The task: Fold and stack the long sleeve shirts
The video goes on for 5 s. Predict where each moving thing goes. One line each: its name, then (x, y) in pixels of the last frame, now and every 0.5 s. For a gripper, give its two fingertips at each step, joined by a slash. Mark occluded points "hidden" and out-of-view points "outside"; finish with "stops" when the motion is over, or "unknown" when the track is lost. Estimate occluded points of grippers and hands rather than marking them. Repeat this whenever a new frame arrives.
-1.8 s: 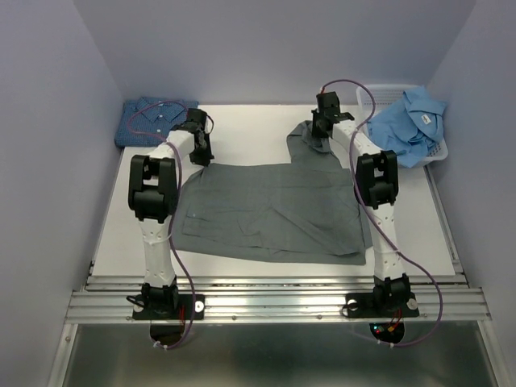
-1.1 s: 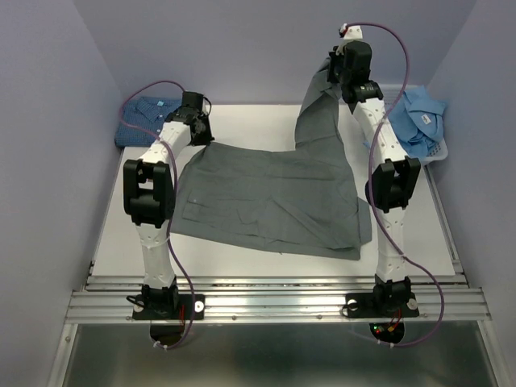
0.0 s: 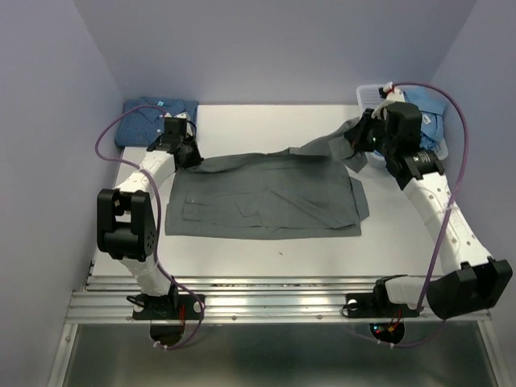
grey long sleeve shirt: (269, 194) (270, 203) (270, 209) (270, 213) (269, 212) stops
robot's left gripper: (199, 162)/(199, 162) (196, 171)/(196, 171) (188, 182)/(192, 180) (172, 186)/(196, 174) (192, 193)/(214, 182) (193, 190)/(215, 179) (182, 188)/(205, 175) (178, 190)/(201, 178) (176, 193)/(200, 181) (202, 198)/(224, 189) (235, 209)/(256, 202)
robot's right gripper: (345, 133)/(345, 133) (358, 192)/(358, 192) (365, 215)/(365, 215) (355, 247)/(355, 247) (340, 245)/(340, 245) (307, 209)/(307, 209) (266, 200)/(266, 200) (257, 193)/(257, 192) (235, 195)/(248, 185) (257, 162)/(281, 157) (309, 173)/(335, 175)

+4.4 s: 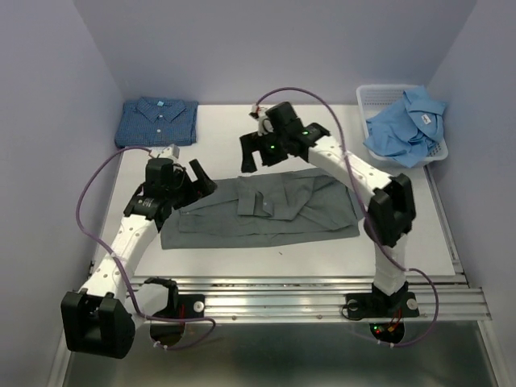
robot's left gripper: (194, 196)/(216, 185) (234, 208)/(255, 201) (247, 198)/(254, 197) (241, 191)/(241, 191) (240, 185)/(240, 185) (223, 183)/(223, 183) (207, 191)/(207, 191) (193, 199)/(193, 199) (171, 185)/(197, 181) (183, 171)/(210, 164) (195, 178)/(219, 170)
robot's right gripper: (244, 168)/(266, 161) (309, 173)/(335, 175) (310, 173)/(335, 176) (317, 178)/(343, 178) (320, 172)/(346, 173) (316, 167)/(341, 168) (315, 163)/(340, 163) (316, 165)/(341, 165) (313, 166)/(338, 166) (277, 160)/(299, 157) (294, 177)/(317, 177)

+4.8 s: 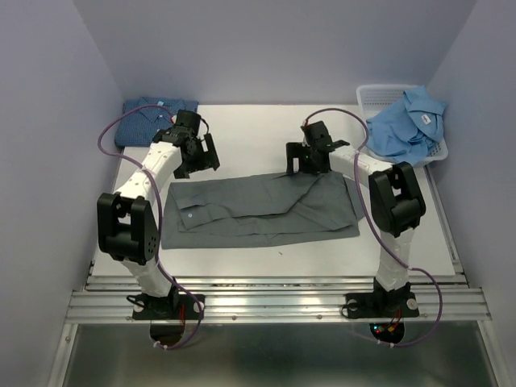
grey long sleeve shirt: (265, 210) (269, 209) (279, 202) (285, 196) (285, 194) (285, 194) (286, 194) (286, 194) (286, 186) (286, 166) (286, 157)
robot's left gripper: (190, 176)/(215, 169) (201, 190)/(224, 182) (223, 216)/(245, 206) (263, 242)/(285, 233) (258, 221)/(283, 216) (231, 261)/(256, 255) (246, 256)/(264, 252) (257, 259)/(257, 259) (265, 248)/(265, 248) (265, 193)/(265, 193) (265, 167)/(265, 167)
robot's right gripper: (287, 173)/(310, 172) (301, 175)/(325, 177) (277, 134)/(297, 136) (246, 132)/(260, 134) (257, 123)/(275, 125) (312, 209)/(334, 216) (313, 261)/(335, 270) (316, 267)/(321, 269) (319, 234)/(319, 234) (316, 183)/(316, 183) (316, 167)/(316, 167)

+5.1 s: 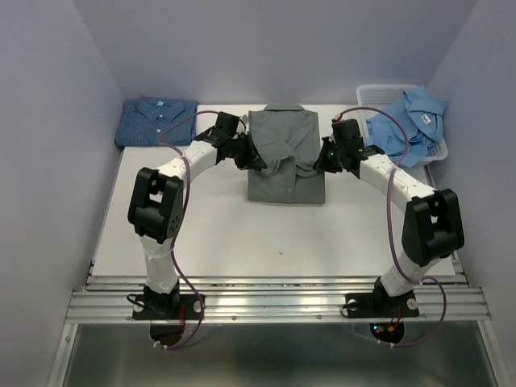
grey long sleeve shirt: (285, 156) (285, 156) (285, 156) (285, 153) (284, 150) (284, 151) (284, 154) (287, 172) (289, 188) (289, 189) (293, 187)
robot's left gripper: (265, 166)/(265, 166) (252, 161)/(272, 151) (230, 136)/(252, 126) (224, 175)/(246, 165) (226, 181)/(247, 170) (237, 179)/(257, 169) (253, 193)/(273, 183) (239, 215)/(258, 202) (224, 235)/(241, 220) (238, 228)/(251, 216) (258, 221)/(258, 221)
robot's right gripper: (316, 166)/(316, 166) (307, 153)/(318, 155) (297, 152)/(318, 154) (264, 190)/(277, 190) (266, 181)/(276, 182) (266, 153)/(277, 152) (292, 161)/(306, 165) (282, 191)/(299, 197) (278, 204)/(294, 215) (279, 192)/(297, 200) (282, 195)/(301, 202)

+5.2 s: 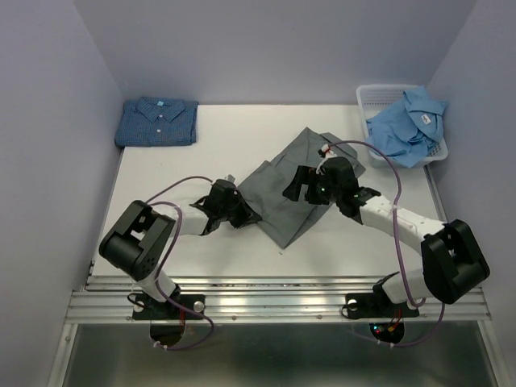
grey long sleeve shirt: (296, 185) (281, 189) (268, 189) (264, 193) (264, 192) (269, 186) (269, 184) (270, 183) stops
robot's left gripper: (260, 218)/(260, 218) (251, 203)/(251, 203) (239, 186)/(239, 186) (243, 181)/(243, 181) (252, 180)/(252, 180) (261, 167)/(261, 167) (281, 161)/(281, 161) (287, 162)/(287, 162) (280, 160)/(300, 152) (249, 148)/(269, 139) (244, 178)/(263, 169)
robot's right gripper: (282, 193)/(303, 196) (281, 183)/(282, 182) (246, 212)/(246, 212) (259, 201)/(260, 201) (296, 177)/(321, 174) (308, 180)/(312, 179) (302, 181)/(305, 180) (300, 180)/(303, 180) (306, 156)/(330, 155) (274, 184)/(292, 182) (280, 175)/(299, 178)

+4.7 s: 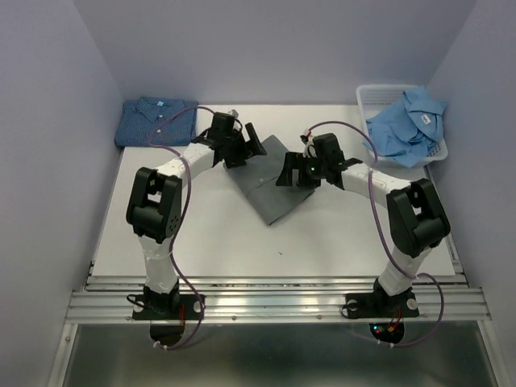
grey long sleeve shirt: (271, 180) (274, 183) (277, 186) (279, 188) (278, 188) (275, 187) (258, 185) (227, 183) (228, 182) (252, 183) (256, 185)
robot's left gripper: (246, 162)/(266, 152) (244, 189)/(264, 179) (237, 184)/(258, 174) (185, 206)/(204, 188) (188, 209)/(206, 192) (185, 209)/(204, 192) (183, 202)/(201, 186) (158, 182)/(177, 164) (157, 184)/(176, 165) (181, 185)/(199, 168) (200, 197)/(218, 182)
robot's right gripper: (276, 183)/(295, 184) (280, 168)/(299, 171) (274, 163)/(296, 157) (236, 203)/(257, 189) (236, 190)/(258, 178) (244, 191)/(250, 188) (242, 192)/(242, 192) (205, 151)/(206, 151) (240, 164)/(240, 164) (278, 165)/(281, 172) (280, 153)/(298, 157)

